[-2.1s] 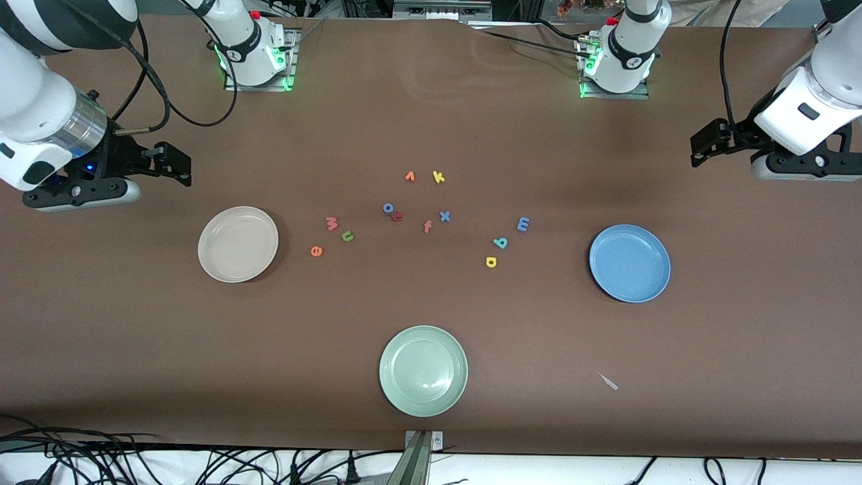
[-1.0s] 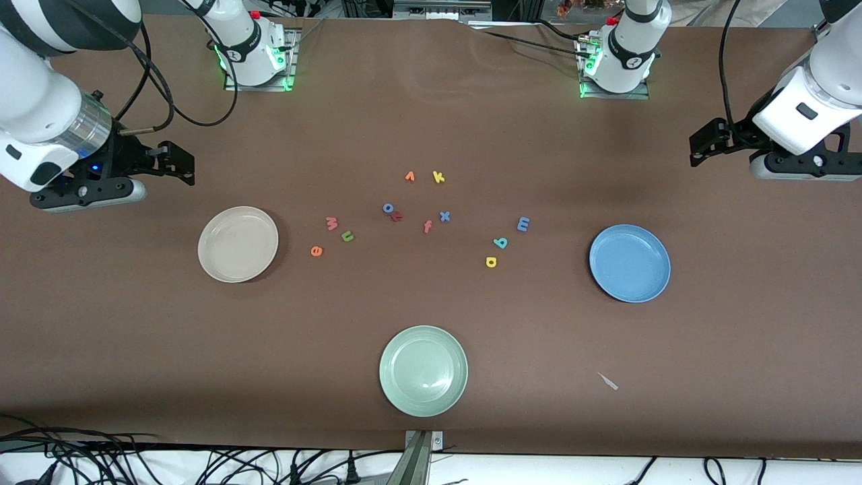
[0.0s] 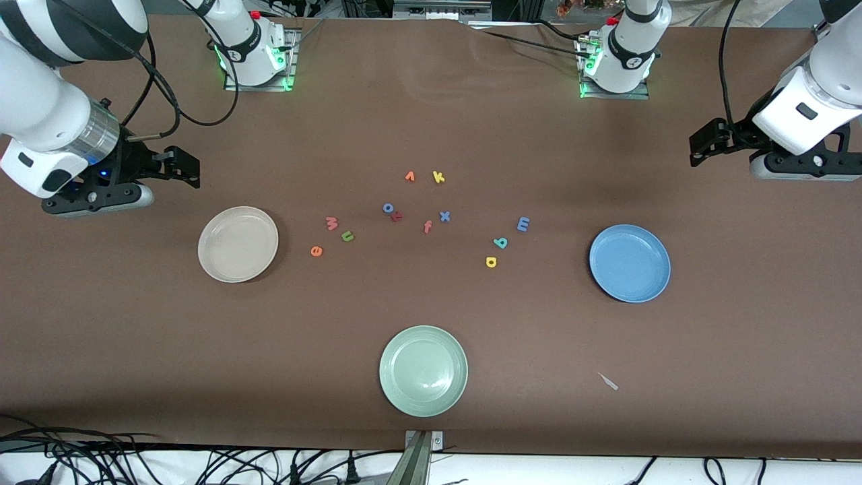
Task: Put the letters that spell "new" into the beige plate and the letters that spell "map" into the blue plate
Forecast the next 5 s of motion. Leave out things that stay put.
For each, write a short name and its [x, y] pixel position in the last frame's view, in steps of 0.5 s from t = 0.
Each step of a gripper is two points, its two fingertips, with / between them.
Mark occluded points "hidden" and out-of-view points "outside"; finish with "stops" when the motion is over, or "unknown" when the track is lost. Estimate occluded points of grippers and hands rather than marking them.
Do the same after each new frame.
orange letter e: [317, 251] [317, 251] [317, 251] [317, 251] [317, 251] [317, 251] [317, 251] [317, 251] [317, 251] [286, 247] [251, 242]
robot's left gripper: [693, 161]/[747, 163] [691, 162]/[745, 163] [622, 182]/[670, 189] [554, 219]/[595, 231] [522, 221]/[556, 234] [506, 213]/[537, 228] [509, 217]/[529, 227] [520, 221]/[529, 225] [581, 236]/[591, 240] [616, 247]/[626, 251] [601, 246]/[633, 260]
robot's right gripper: [146, 192]/[196, 184] [148, 194]/[198, 186] [190, 211]/[237, 204] [250, 244]/[292, 238] [277, 257]/[315, 252] [290, 258]/[326, 255] [306, 258]/[339, 256] [307, 257]/[337, 255] [312, 254]/[328, 253] [310, 252]/[321, 251] [252, 244]/[264, 242]

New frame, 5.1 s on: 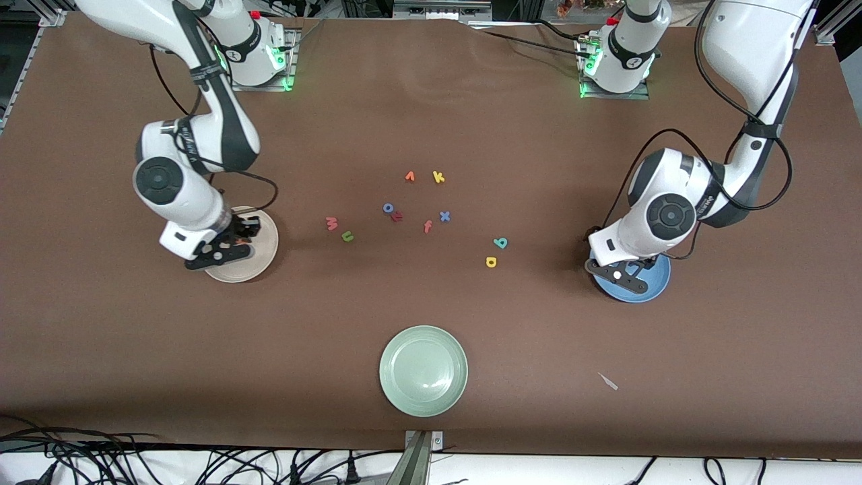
orange letter e: [242, 241] hidden hidden [221, 236] [221, 236] hidden hidden hidden hidden [221, 236] [221, 236]
robot's left gripper: [593, 245]/[629, 260] [602, 252]/[641, 267] [609, 256]/[650, 270] [609, 256]/[649, 270] [599, 254]/[639, 267] [535, 248]/[574, 253] [495, 251]/[530, 248] [483, 250]/[517, 245] [486, 244]/[517, 241] [494, 242]/[507, 240] [508, 247]/[521, 246]
robot's right gripper: [235, 242]/[246, 240] [201, 235]/[212, 232] [203, 235]/[213, 232] [199, 237]/[223, 231] [211, 244]/[242, 236] [207, 246]/[240, 238] [241, 243]/[279, 235] [297, 231]/[335, 225] [304, 229]/[341, 222] [310, 228]/[346, 221] [313, 224]/[347, 217]

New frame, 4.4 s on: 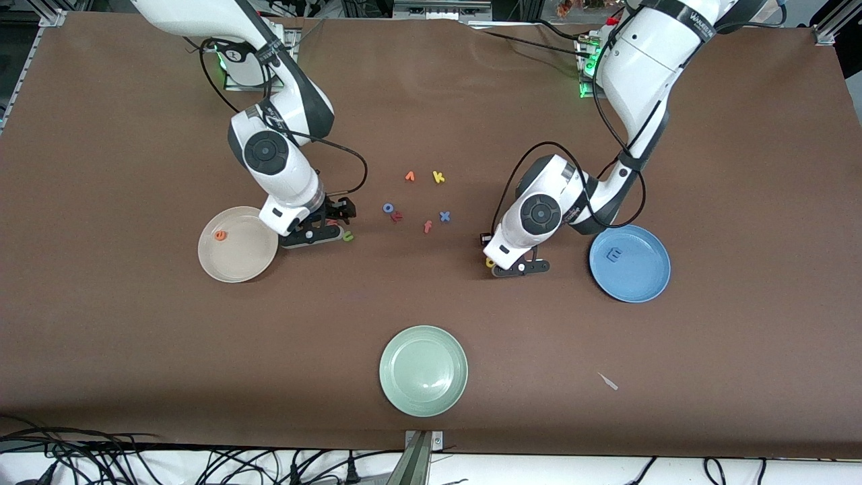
red letter w: [331, 222] [331, 222] [331, 222] [331, 222] hidden hidden hidden hidden [244, 234] stops
robot's left gripper: [493, 242]/[509, 240] [501, 244]/[514, 243] [571, 256]/[585, 257] [612, 251]/[625, 254] [607, 251]/[631, 259] [535, 240]/[571, 244] [486, 247]/[518, 248] [477, 255]/[508, 259] [488, 262]/[500, 264] [499, 271]/[509, 273] [563, 276]/[574, 278]
robot's right gripper: [310, 228]/[346, 221] [312, 225]/[347, 219] [315, 219]/[348, 212] [315, 218]/[347, 210] [319, 223]/[345, 216] [326, 224]/[338, 221] [308, 234]/[317, 231] [236, 240]/[246, 236] [230, 235]/[256, 226] [279, 239]/[310, 229] [329, 234]/[359, 225]

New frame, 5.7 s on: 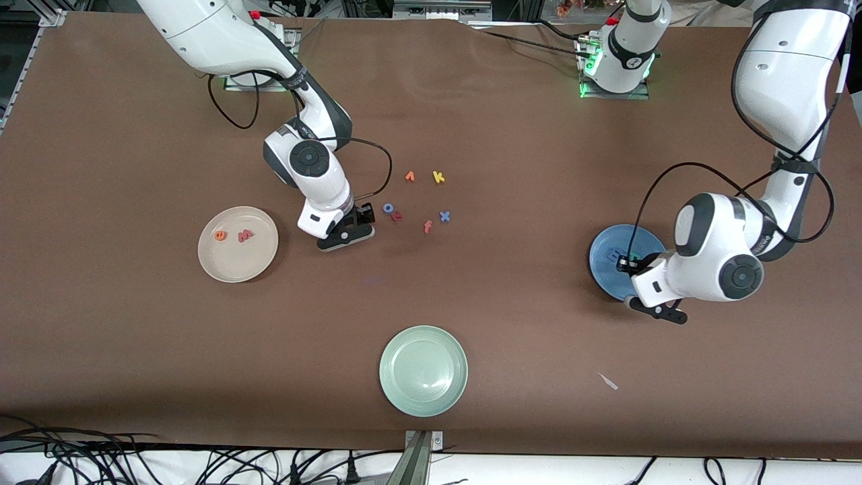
robot's left gripper: [620, 266]/[632, 270] [610, 265]/[644, 276] [600, 257]/[639, 269] [661, 229]/[712, 240] [695, 179]/[748, 185] [681, 171]/[733, 177] stops
robot's right gripper: [338, 237]/[364, 229] [340, 240]/[358, 233] [328, 249]/[338, 246] [256, 257]/[266, 252] [233, 242]/[248, 236] [230, 246]/[261, 235] [228, 239]/[264, 230] [201, 210]/[245, 200] [129, 192]/[179, 184] stops

